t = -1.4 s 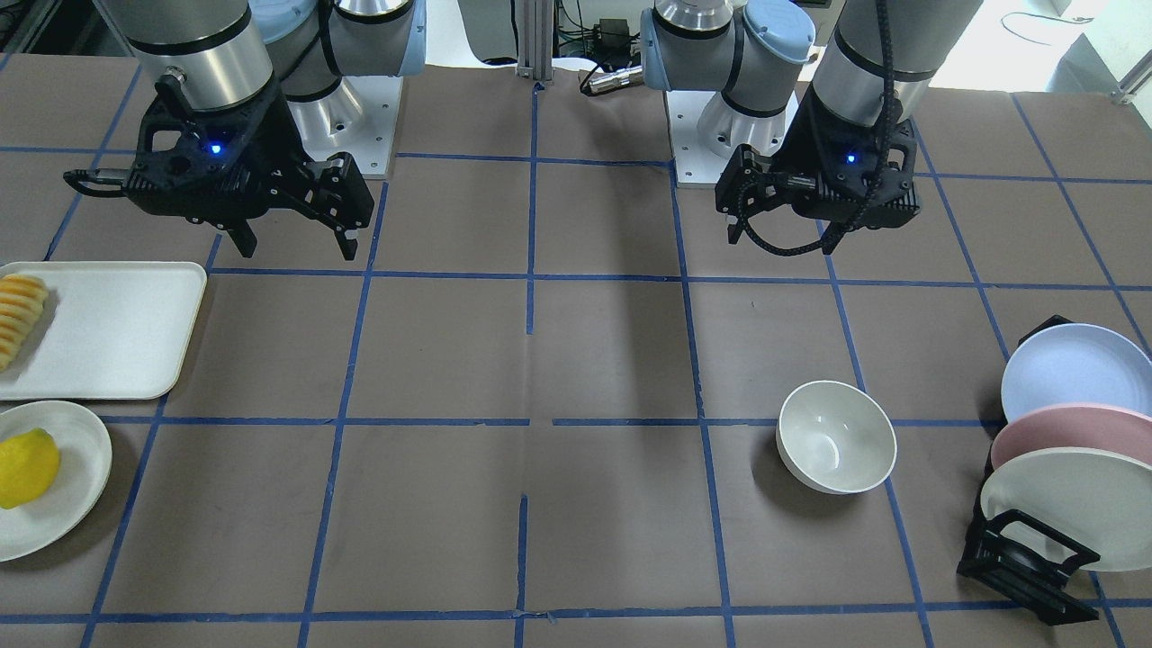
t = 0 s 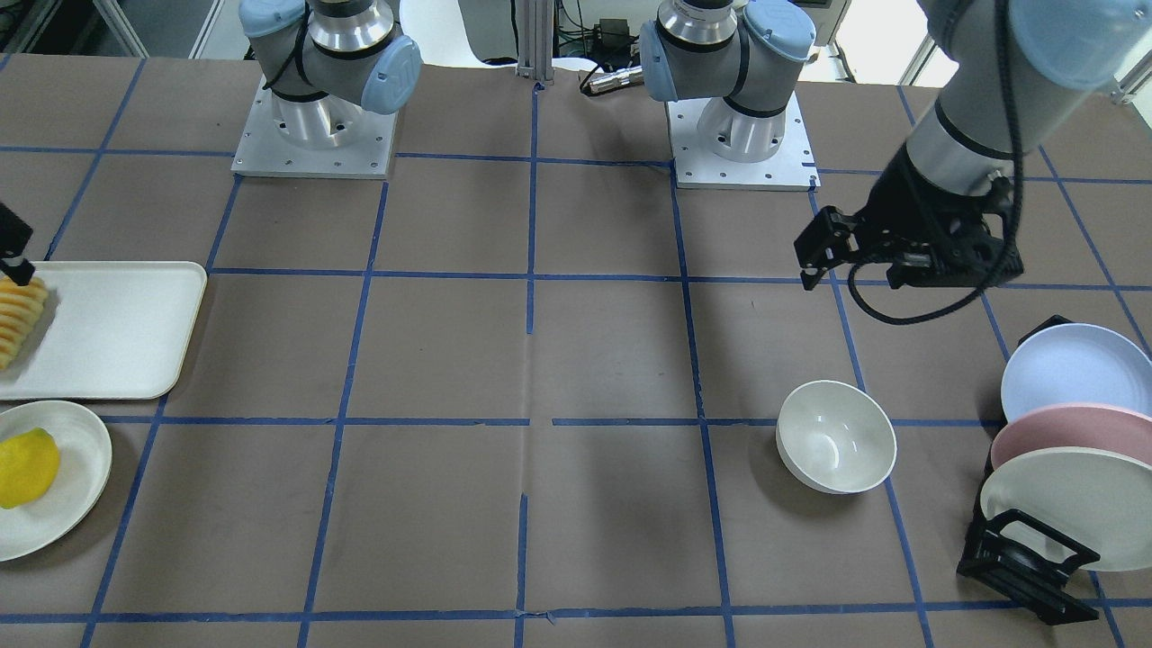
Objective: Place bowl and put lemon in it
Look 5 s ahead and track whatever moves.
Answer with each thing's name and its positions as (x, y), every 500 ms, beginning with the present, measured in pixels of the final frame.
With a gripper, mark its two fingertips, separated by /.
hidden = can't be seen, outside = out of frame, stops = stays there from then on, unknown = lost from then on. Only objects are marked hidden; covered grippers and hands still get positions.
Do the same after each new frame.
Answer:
white bowl: (835, 437) (835, 437) (835, 437) (835, 437) (821, 437) (743, 437) (666, 436) (614, 428) (573, 417) (531, 407) (531, 407)
yellow lemon: (23, 468) (23, 468) (23, 468) (13, 463) (8, 442) (32, 350) (56, 257) (126, 243) (213, 258) (301, 274) (388, 328)
robot's left gripper: (891, 286)/(813, 288) (954, 366)/(886, 373) (931, 399)/(869, 406) (907, 416)/(850, 423) (876, 428)/(855, 431) (861, 432)/(861, 432) (719, 433)/(719, 433) (596, 406)/(596, 406) (580, 396)/(580, 396) (635, 400)/(578, 408) (773, 394)/(699, 404)
robot's right gripper: (15, 279)/outside outside (25, 444)/outside (48, 461)/outside (11, 433)/outside outside (87, 225)/(30, 225) (275, 236)/(218, 231) (311, 245)/(254, 240) (369, 293)/(315, 291) (521, 399)/(475, 398)

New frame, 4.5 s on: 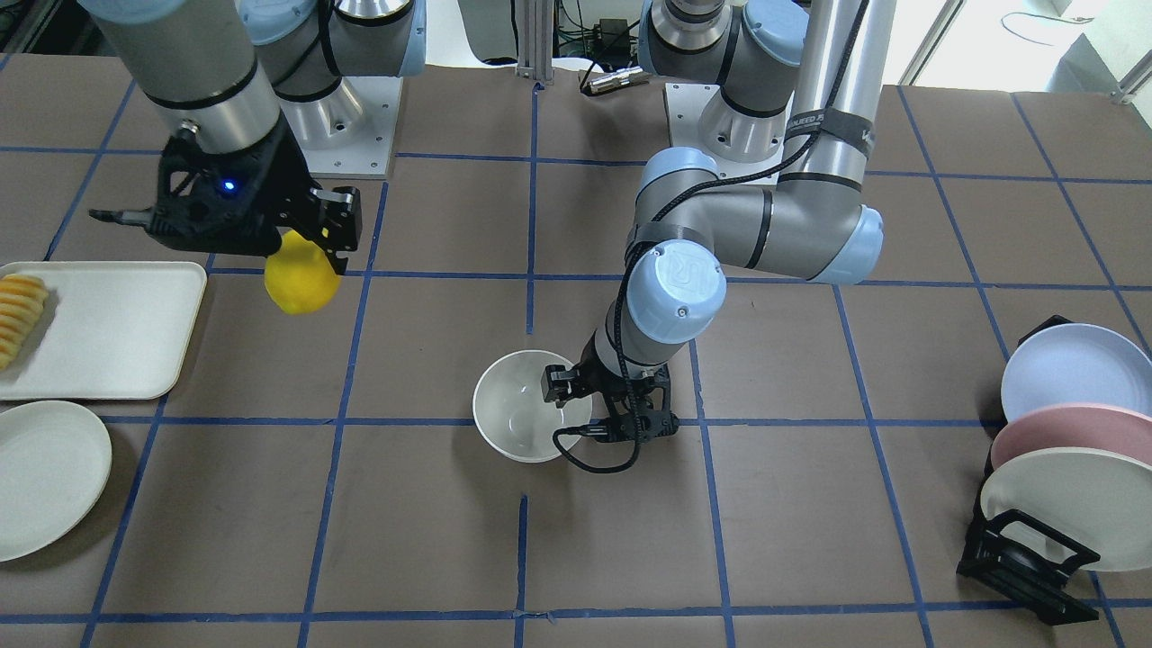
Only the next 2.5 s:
yellow lemon: (301, 274) (388, 328) (475, 382) (538, 421) stops
robot's left gripper: (635, 400)/(578, 408) (773, 394)/(699, 404) (862, 310)/(781, 320) (862, 245)/(779, 253) stops
robot's right gripper: (369, 293)/(315, 291) (521, 399)/(475, 398) (559, 405)/(518, 408) (561, 411)/(515, 416) (541, 346)/(465, 351) (440, 215)/(354, 209)

